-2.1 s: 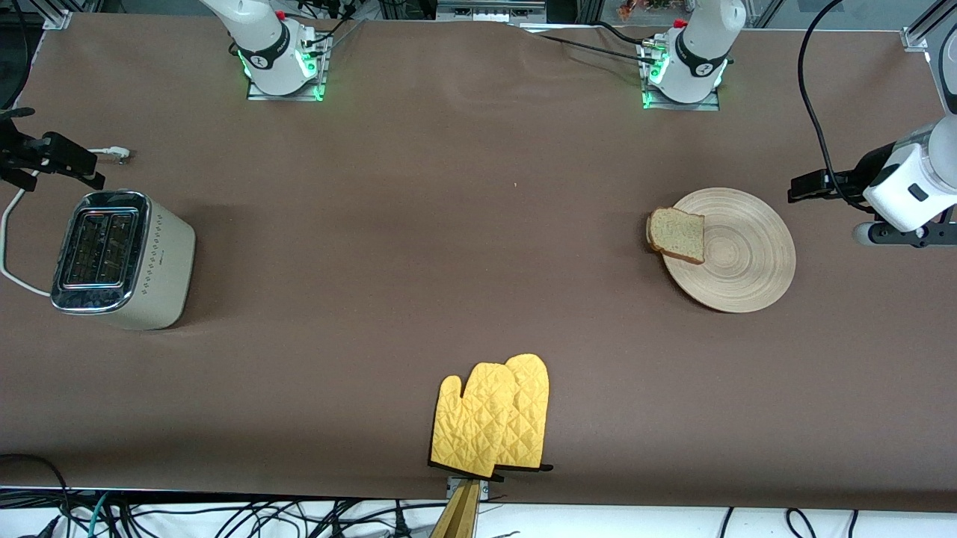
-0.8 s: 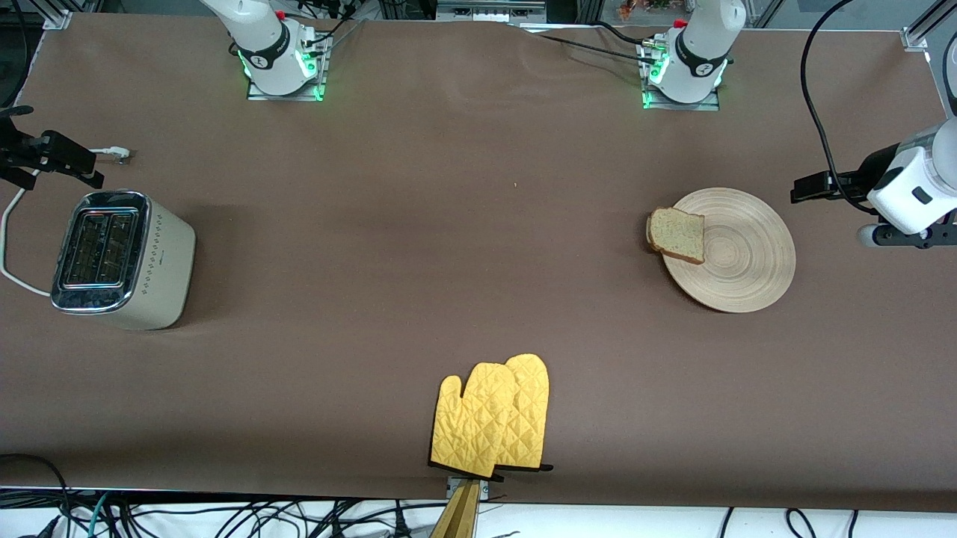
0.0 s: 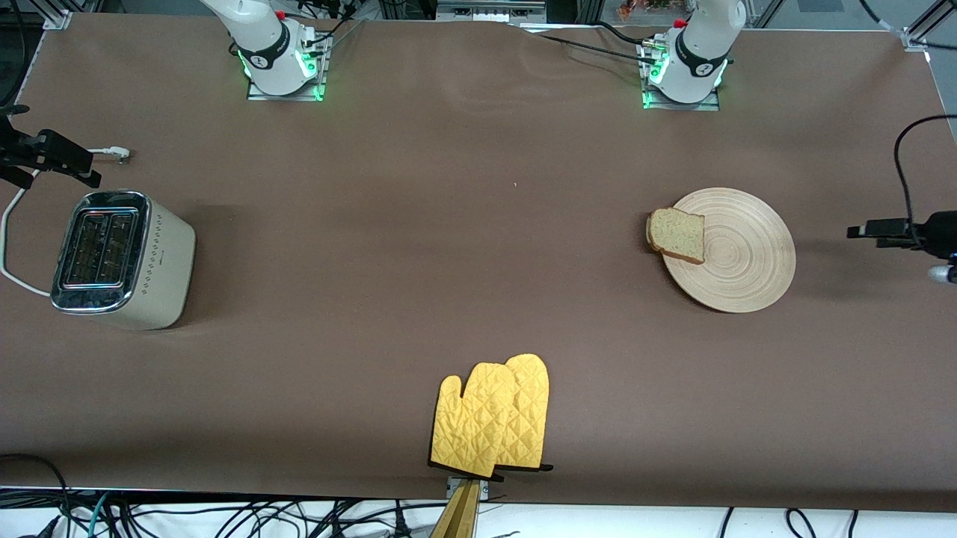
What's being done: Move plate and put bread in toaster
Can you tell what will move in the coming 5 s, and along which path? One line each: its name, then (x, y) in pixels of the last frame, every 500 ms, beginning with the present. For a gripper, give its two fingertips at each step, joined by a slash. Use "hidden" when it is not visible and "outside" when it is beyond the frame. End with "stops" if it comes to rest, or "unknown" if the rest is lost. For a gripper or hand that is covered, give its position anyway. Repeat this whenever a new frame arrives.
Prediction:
round wooden plate: (728, 250) (728, 250) (728, 250) (725, 249) (717, 248) (699, 251) (657, 261) (572, 265) (486, 269) (446, 271) (442, 273)
slice of bread: (676, 235) (676, 235) (676, 235) (673, 234) (664, 235) (644, 240) (602, 248) (517, 255) (432, 263) (392, 267) (389, 267)
robot's left gripper: (849, 234)/(876, 242) (805, 239)/(820, 249) (782, 239)/(790, 249) (764, 241)/(769, 250) (751, 243)/(753, 245) (742, 242)/(742, 243) (696, 254)/(696, 256) (614, 267)/(614, 268) (517, 263)/(518, 264) (479, 254)/(482, 255) (481, 257)/(493, 263)
robot's right gripper: (33, 183)/(95, 182) (33, 183)/(95, 182) (33, 183)/(95, 182) (33, 183)/(95, 182) (33, 181)/(95, 181) (30, 181)/(92, 181) (26, 180)/(87, 181) (8, 177)/(68, 181) (9, 179)/(67, 184) (14, 181)/(72, 185) (89, 197)/(145, 194)

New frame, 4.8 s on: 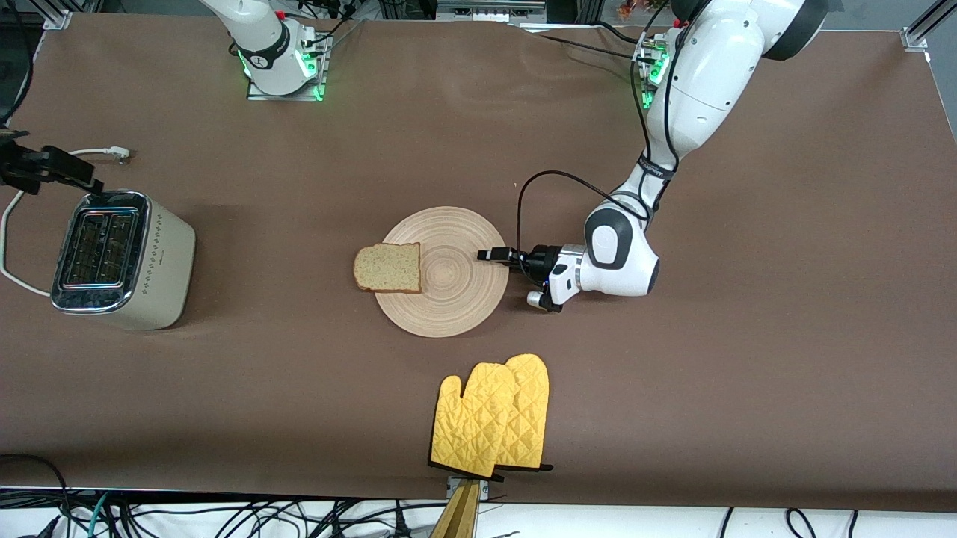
slice of bread: (387, 267) (392, 265) (393, 265) (393, 265) (393, 265) (396, 265) (398, 269) (347, 263) (227, 267) (85, 243) (70, 235)
robot's left gripper: (478, 254)/(485, 258) (529, 259)/(549, 271) (674, 267)/(708, 291) (790, 229)/(836, 256) (837, 176)/(895, 188) (827, 170)/(888, 170) stops
robot's right gripper: (42, 189)/(99, 190) (177, 207)/(227, 201) (275, 240)/(314, 240) (319, 254)/(354, 252) (349, 260)/(378, 256) (362, 261)/(376, 258) (370, 264)/(374, 263) (326, 255)/(329, 255) (192, 255)/(197, 255) (46, 230)/(51, 230) (34, 225)/(39, 225)

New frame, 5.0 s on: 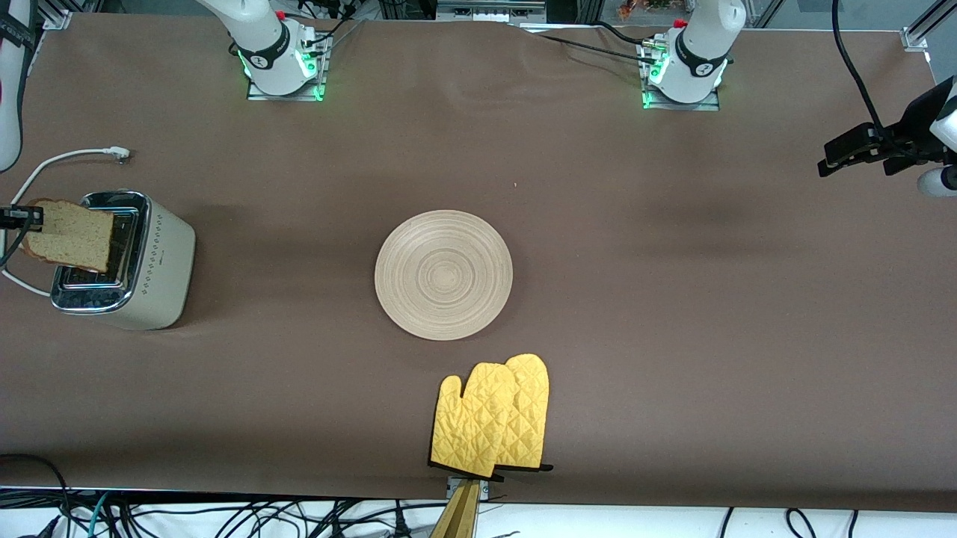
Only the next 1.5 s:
slice of bread: (69, 235) (83, 245) (91, 249) (99, 254)
robot's right gripper: (33, 224)/(38, 224) (46, 236)/(55, 236) (28, 235)/(80, 233) (76, 224)/(134, 217)

